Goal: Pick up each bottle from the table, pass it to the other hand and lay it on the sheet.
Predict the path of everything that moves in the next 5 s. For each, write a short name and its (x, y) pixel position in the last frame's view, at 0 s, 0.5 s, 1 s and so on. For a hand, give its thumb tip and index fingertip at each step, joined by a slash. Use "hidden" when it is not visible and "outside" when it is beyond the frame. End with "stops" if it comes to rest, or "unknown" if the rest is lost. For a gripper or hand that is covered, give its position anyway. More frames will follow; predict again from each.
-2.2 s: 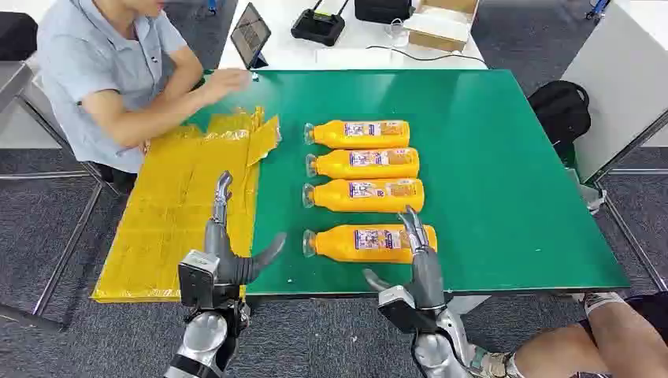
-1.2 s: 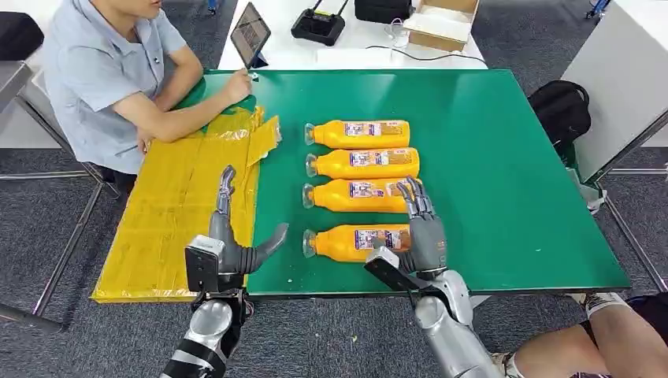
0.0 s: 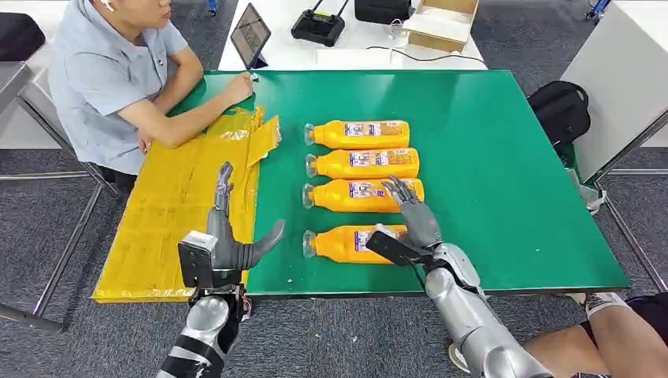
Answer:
orange detergent bottle: (372, 243) (372, 243) (372, 243) (379, 240) (380, 241) (381, 241) (381, 241) (381, 238) (381, 229) (377, 215) (373, 201)
left robot hand: (281, 220)/(229, 163) (286, 216)/(233, 157) (289, 213)/(235, 151) (286, 211)/(232, 150) (282, 213)/(229, 151) (279, 214)/(227, 151) (279, 212)/(227, 150) (277, 211)/(225, 150) (272, 209)/(221, 152) (264, 205)/(216, 155) (255, 201)/(210, 158)
right robot hand: (376, 230)/(383, 183) (374, 243)/(383, 185) (361, 262)/(351, 211) (365, 265)/(351, 215) (370, 264)/(359, 210) (376, 263)/(369, 208) (385, 262)/(382, 211) (392, 260)/(390, 215) (393, 253)/(393, 212) (386, 242)/(395, 200) (379, 231)/(396, 188)

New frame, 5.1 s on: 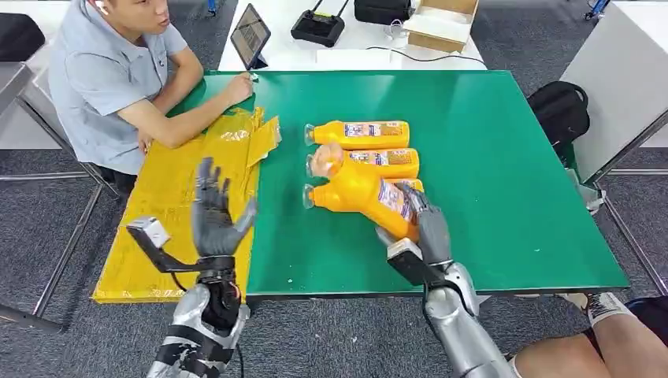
orange detergent bottle: (373, 198) (337, 206) (301, 213) (286, 217) (283, 218) (280, 218) (232, 174) (217, 175) (212, 194) (214, 203) (221, 216)
left robot hand: (254, 200)/(209, 159) (275, 214)/(233, 160) (295, 227)/(257, 160) (308, 232)/(282, 168) (307, 230)/(290, 185) (297, 223)/(283, 191) (250, 198)/(225, 156) (238, 200)/(241, 156) (227, 219)/(225, 174) (229, 226)/(228, 183) (242, 239)/(245, 186)
right robot hand: (378, 229)/(397, 186) (350, 238)/(361, 192) (322, 247)/(324, 197) (309, 252)/(307, 200) (300, 266)/(302, 197) (308, 271)/(310, 199) (353, 258)/(367, 174) (364, 257)/(377, 171) (359, 257)/(366, 175) (357, 257)/(363, 179) (363, 255)/(370, 179)

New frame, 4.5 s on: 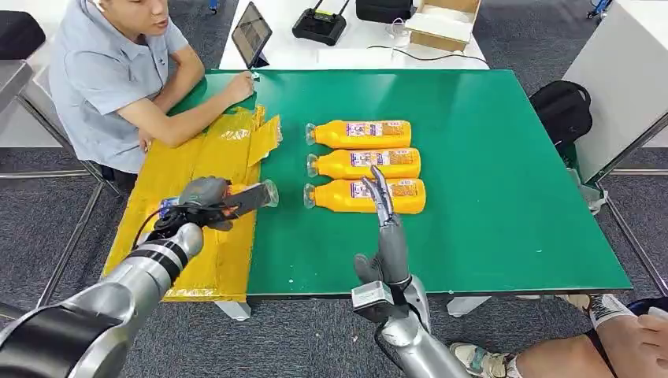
orange detergent bottle: (214, 203) (221, 216) (224, 224) (222, 223) (222, 223) (222, 223) (216, 212) (203, 156) (217, 110) stops
orange detergent bottle: (365, 195) (365, 195) (365, 195) (366, 196) (369, 205) (375, 223) (380, 234) (380, 227) stops
left robot hand: (229, 226)/(228, 183) (242, 239)/(245, 186) (250, 243)/(251, 184) (250, 220)/(231, 164) (235, 198)/(189, 146) (202, 206)/(130, 160) (182, 211)/(96, 169) (209, 206)/(141, 163) (222, 205)/(160, 161) (227, 203)/(168, 160) (228, 202)/(169, 158)
right robot hand: (357, 257)/(363, 179) (363, 255)/(370, 179) (366, 253)/(373, 180) (368, 254)/(376, 182) (374, 253)/(387, 185) (379, 246)/(397, 184) (388, 242)/(408, 186) (405, 246)/(419, 192) (405, 245)/(420, 195) (403, 241)/(413, 194) (403, 241)/(412, 194)
person's hand, left in image: (245, 72)/(254, 78) (245, 73)/(254, 78) (242, 66)/(251, 70) (273, 104)/(280, 112) (319, 180)/(322, 198) (297, 193)/(301, 214) (267, 194)/(272, 218) (235, 144)/(245, 165) (247, 99)/(258, 111) (256, 119)/(263, 124) (256, 119)/(263, 124)

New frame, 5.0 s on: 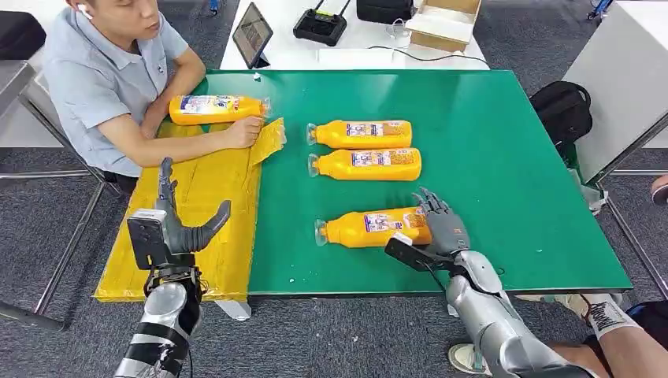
orange detergent bottle: (379, 228) (377, 221) (375, 215) (372, 216) (373, 206) (377, 198) (354, 207) (297, 217) (278, 219) (268, 222) (258, 225)
left robot hand: (228, 202)/(169, 158) (228, 208)/(173, 165) (229, 213)/(176, 170) (230, 214)/(177, 171) (240, 225)/(189, 180) (248, 234)/(199, 187) (264, 253)/(225, 199) (289, 267)/(252, 210) (293, 258)/(248, 209) (293, 255)/(250, 212) (292, 252)/(251, 215)
right robot hand: (403, 241)/(412, 194) (405, 237)/(411, 197) (407, 235)/(408, 200) (405, 242)/(405, 205) (398, 242)/(407, 201) (396, 237)/(411, 195) (377, 245)/(392, 199) (330, 255)/(340, 203) (301, 260)/(312, 208) (291, 268)/(297, 209) (280, 276)/(282, 211)

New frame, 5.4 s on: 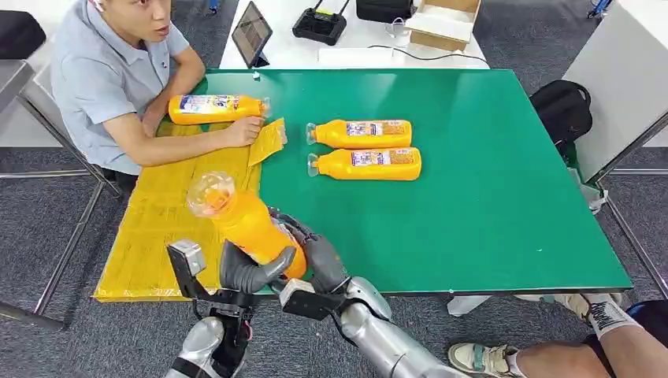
orange detergent bottle: (250, 228) (224, 215) (217, 197) (219, 193) (217, 209) (219, 213) (219, 212) (219, 212) (219, 212) (219, 212) (206, 185)
orange detergent bottle: (365, 164) (365, 164) (365, 164) (365, 164) (365, 164) (365, 164) (365, 164) (372, 174) (383, 221) (378, 235) (377, 233)
left robot hand: (291, 250)/(253, 217) (263, 232)/(216, 209) (243, 217)/(204, 186) (228, 216)/(211, 175) (220, 232)/(223, 186) (230, 234)/(236, 181) (250, 222)/(250, 163) (256, 185)/(218, 119) (215, 199)/(155, 141) (201, 219)/(135, 165) (199, 220)/(133, 167)
right robot hand: (272, 282)/(270, 212) (279, 306)/(268, 238) (293, 314)/(277, 251) (303, 318)/(283, 254) (306, 318)/(284, 258) (312, 315)/(290, 255) (314, 311)/(294, 250) (312, 312)/(296, 249) (331, 305)/(329, 232) (380, 266)/(380, 209) (392, 261)/(391, 206)
person's hand, left in image: (257, 118)/(264, 123) (257, 118)/(264, 123) (257, 118)/(264, 123) (257, 118)/(264, 123) (257, 118)/(264, 123) (252, 116)/(259, 121) (239, 111)/(247, 115) (330, 166)/(331, 184) (336, 213)/(335, 233) (298, 209)/(298, 235) (232, 165)/(237, 192)

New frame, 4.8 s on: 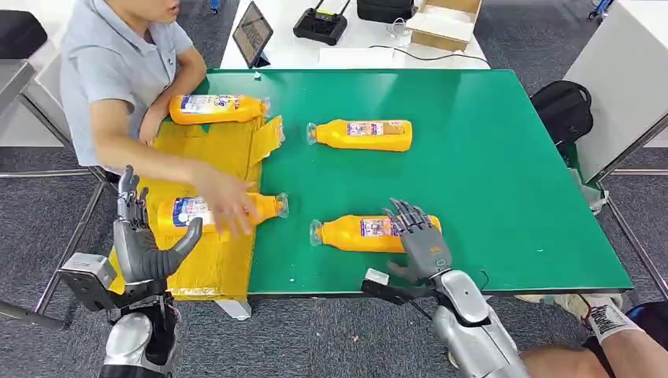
orange detergent bottle: (219, 212) (186, 145) (190, 141) stops
orange detergent bottle: (377, 234) (377, 231) (378, 223) (374, 220) (371, 222) (373, 225) (369, 223) (301, 237) (255, 252) (235, 257) (244, 255)
left robot hand: (198, 219)/(130, 166) (200, 221)/(136, 169) (206, 219)/(145, 168) (212, 215)/(154, 164) (217, 215)/(160, 165) (221, 233)/(166, 182) (240, 277)/(191, 221) (264, 287)/(224, 216) (261, 283)/(224, 210) (261, 276)/(224, 208) (268, 273)/(232, 231)
right robot hand: (389, 265)/(384, 210) (397, 254)/(401, 200) (401, 243)/(404, 197) (403, 240)/(404, 200) (402, 245)/(401, 208) (396, 254)/(401, 214) (377, 257)/(395, 214) (320, 270)/(331, 221) (283, 285)/(287, 235) (266, 290)/(265, 239) (263, 299)/(261, 230)
person's hand, left in image: (252, 188)/(258, 218) (204, 132)/(206, 151) (217, 115)/(226, 116) (205, 105)/(217, 97) (171, 103)/(182, 101) (121, 104)/(128, 123) (77, 120)/(71, 143) (141, 176)/(146, 187) stops

